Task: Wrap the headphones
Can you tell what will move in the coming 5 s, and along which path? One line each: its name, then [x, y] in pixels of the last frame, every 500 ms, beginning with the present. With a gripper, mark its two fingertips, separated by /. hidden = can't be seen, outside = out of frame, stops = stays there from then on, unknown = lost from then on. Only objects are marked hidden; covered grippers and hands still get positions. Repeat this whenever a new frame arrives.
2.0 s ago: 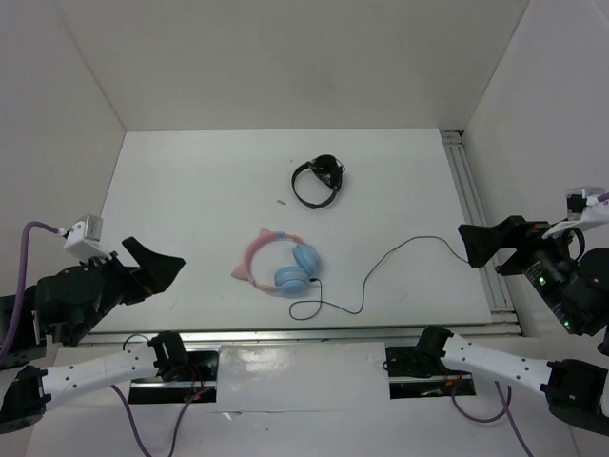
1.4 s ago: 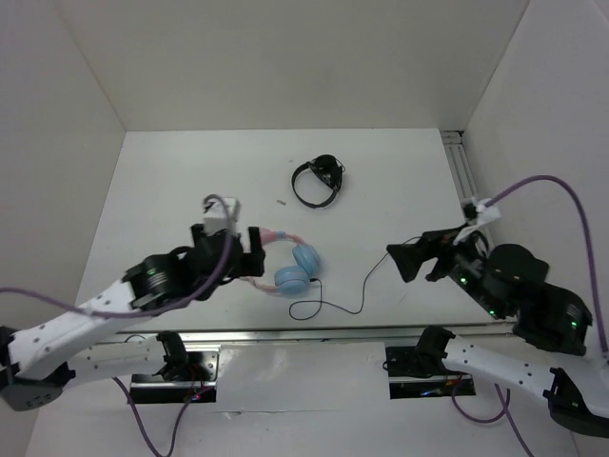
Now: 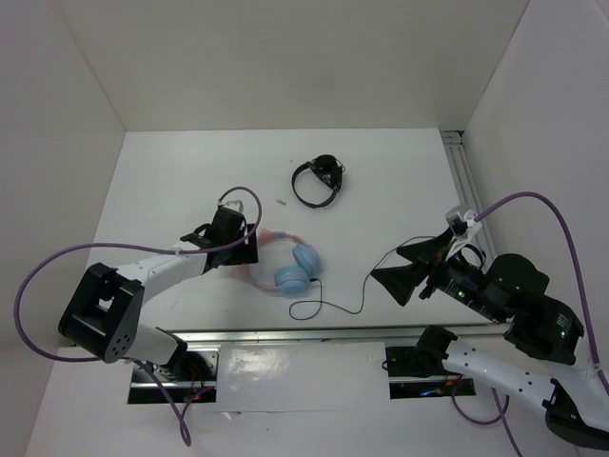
pink and blue cat-ear headphones: [283, 264] [283, 264] [285, 264] [267, 241] [236, 205] [216, 206] [232, 207] [250, 209] [265, 201] [254, 165] [223, 156]
robot's left gripper: [230, 257]/[255, 256] [235, 257]/[257, 256] [245, 261]/[251, 260] [238, 260]/[243, 259] [183, 216]/[188, 214] [158, 217]/[163, 215] [175, 215]/[181, 213] [199, 217]/[203, 216] [218, 206]/[222, 204] [215, 183]/[218, 180] [178, 186]/[181, 182]
robot's right gripper: [371, 268]/[395, 248] [378, 268]/[401, 248] [379, 268]/[401, 247] [366, 262]/[389, 240] [312, 253]/[330, 225] [285, 257]/[302, 227] [280, 235]/[280, 234] [300, 249]/[300, 248] [286, 255]/[289, 251] [280, 268]/[282, 264] [267, 279]/[267, 279]

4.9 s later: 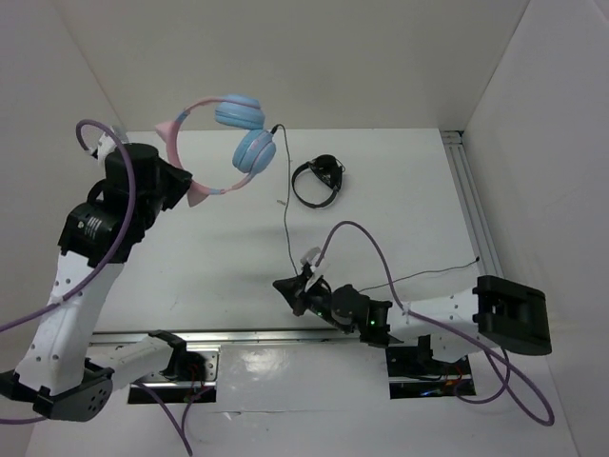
pink and blue cat-ear headphones: [222, 147] [231, 217] [255, 242] [263, 259] [271, 276] [284, 276] [282, 268] [275, 266] [271, 261] [260, 220] [248, 174]
robot's left gripper: [184, 177]/[188, 173] [181, 229]/[186, 227] [207, 226]/[212, 227] [216, 247]/[220, 250] [229, 253]/[233, 255] [247, 250]/[251, 252] [238, 244]/[242, 247] [225, 242]/[229, 245] [234, 233]/[236, 235] [221, 200]/[224, 198] [205, 187]/[208, 184]
robot's right gripper: [274, 282]/[274, 282] [272, 267]/[272, 267] [300, 255]/[300, 255] [333, 203]/[333, 203] [307, 194]/[307, 194] [289, 186]/[289, 186] [312, 179]/[312, 179] [307, 200]/[307, 200] [285, 221]/[285, 221] [282, 246]/[282, 246] [266, 282]/[266, 282]

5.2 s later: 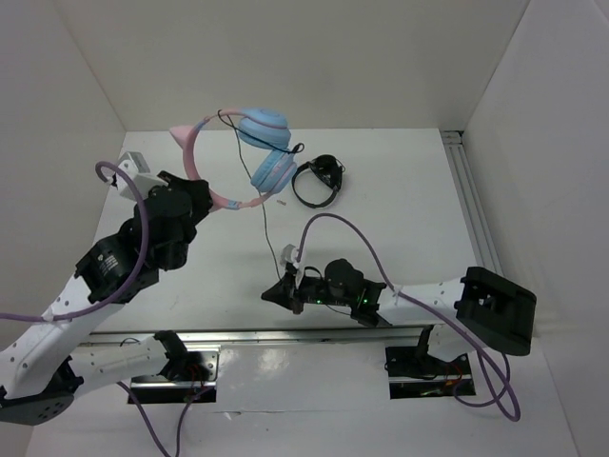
pink and blue cat-ear headphones: [243, 155] [237, 176] [240, 207] [258, 249] [270, 265] [280, 271] [275, 273] [268, 266] [276, 241] [273, 213] [263, 200]
robot's left gripper: [200, 184]/[204, 181] [178, 195]/[182, 191] [191, 226]/[195, 223] [208, 252]/[213, 251] [224, 259]/[229, 260] [231, 255]/[236, 257] [226, 253]/[231, 255] [213, 246]/[217, 248] [233, 224]/[236, 225] [217, 207]/[220, 205] [210, 206]/[213, 204]
robot's right gripper: [261, 296]/[261, 296] [247, 327]/[247, 327] [249, 302]/[249, 302] [263, 264]/[263, 264] [283, 222]/[283, 222] [300, 200]/[300, 200] [307, 176]/[307, 176] [297, 202]/[297, 202] [284, 219]/[284, 219] [275, 257]/[275, 257] [258, 297]/[258, 297]

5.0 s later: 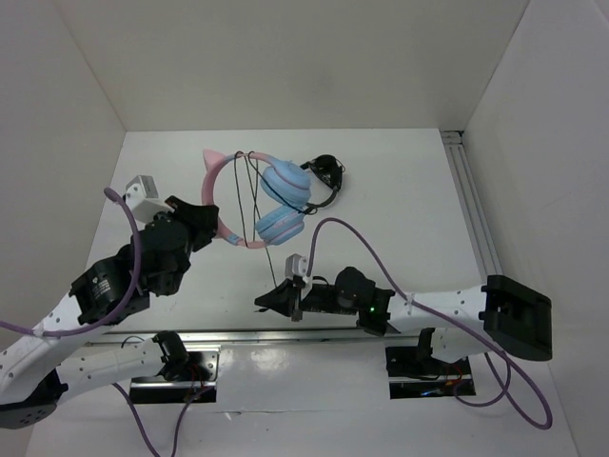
pink and blue cat-ear headphones: [263, 199] [256, 197] [244, 205] [231, 221] [223, 225] [221, 216] [222, 211] stops
robot's left gripper: [210, 207]/[214, 205] [209, 213]/[212, 210] [202, 231]/[205, 228] [187, 252]/[190, 248] [186, 260]/[189, 257] [183, 249]/[187, 245] [185, 247]/[188, 243] stops
robot's right gripper: [254, 302]/[254, 302] [244, 299]/[244, 299] [238, 310]/[238, 310] [246, 305]/[246, 305] [243, 310]/[243, 310] [244, 315]/[244, 313] [245, 319]/[245, 317] [246, 324]/[246, 322] [245, 329]/[245, 324] stops

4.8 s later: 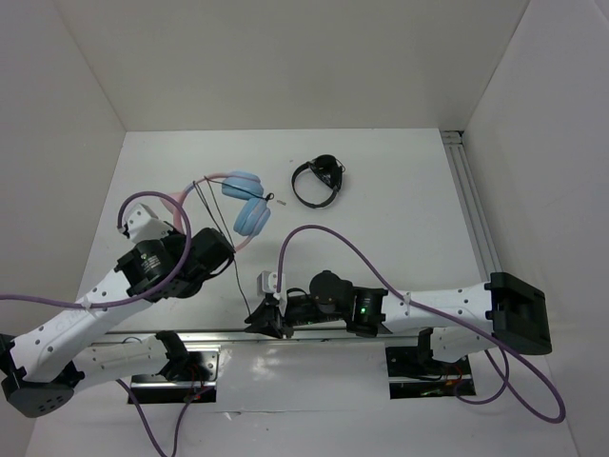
pink and blue cat-ear headphones: [223, 208] [222, 209] [224, 218] [242, 244] [264, 261] [272, 270] [272, 274] [270, 279] [266, 275] [262, 263] [263, 260]
robot's left gripper: [185, 242]/[188, 238] [184, 242]/[187, 238] [185, 249]/[188, 245] [202, 264]/[206, 261] [221, 261]/[225, 260] [222, 268]/[226, 268] [224, 269]/[228, 269] [225, 266]/[229, 267] [217, 258]/[221, 259] [209, 251]/[214, 252] [214, 256]/[219, 256]
robot's right gripper: [244, 330]/[244, 323] [243, 328]/[243, 327] [248, 332]/[248, 331] [260, 302]/[260, 301] [261, 280]/[261, 279] [269, 265]/[270, 264] [270, 253]/[270, 252] [273, 239]/[273, 238] [274, 233]/[274, 232] [274, 223]/[274, 222] [267, 219]/[268, 218]

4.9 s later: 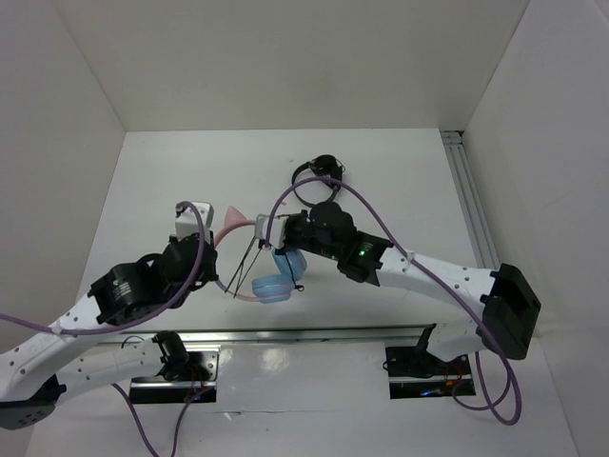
pink and blue cat-ear headphones: [263, 261] [263, 259] [286, 255] [309, 248] [319, 246] [322, 246] [322, 245] [327, 241] stops
robot's left gripper: [211, 253]/[216, 253] [211, 263]/[216, 262] [238, 263]/[242, 262] [266, 247]/[270, 246] [283, 247]/[287, 246] [283, 247]/[286, 247] [282, 245]/[286, 244] [273, 251]/[299, 250] [272, 253]/[298, 253] [272, 248]/[299, 247] [253, 240]/[283, 238]
robot's right gripper: [267, 218]/[267, 217] [265, 217]/[265, 216] [282, 221]/[282, 220] [316, 216]/[317, 215] [324, 213]/[325, 212] [324, 213]/[326, 211] [328, 213]/[336, 205] [336, 208]/[345, 199] [333, 208]/[353, 189] [340, 205]/[361, 186] [365, 181]/[392, 172]

